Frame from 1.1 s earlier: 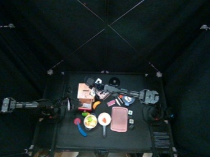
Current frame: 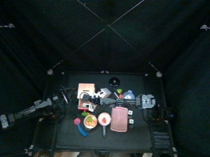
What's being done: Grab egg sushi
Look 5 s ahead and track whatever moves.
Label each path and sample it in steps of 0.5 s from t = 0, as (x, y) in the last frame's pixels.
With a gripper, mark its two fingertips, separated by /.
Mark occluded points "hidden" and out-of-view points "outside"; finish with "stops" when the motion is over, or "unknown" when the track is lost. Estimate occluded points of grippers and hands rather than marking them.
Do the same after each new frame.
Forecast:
left gripper: (75, 88)/(76, 91) (75, 89)/(76, 91) (75, 89)/(76, 91) (73, 86)/(75, 89) (72, 84)/(74, 87) stops
right gripper: (90, 109)/(92, 100) (88, 109)/(90, 101) (87, 109)/(89, 101) (87, 108)/(89, 102) stops

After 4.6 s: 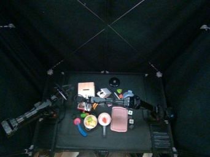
toy egg sushi: (85, 105) (86, 105) (86, 105) (86, 105) (86, 105) (86, 105) (86, 104) (87, 103) stops
right gripper: (86, 107)/(87, 102) (86, 107)/(88, 101) (87, 106)/(88, 101) (87, 106)/(88, 101) (87, 107)/(88, 102) (86, 107)/(88, 102) (86, 107)/(88, 101) (87, 105)/(88, 100) (87, 103)/(89, 98) (87, 103)/(89, 98) (88, 105)/(89, 100)

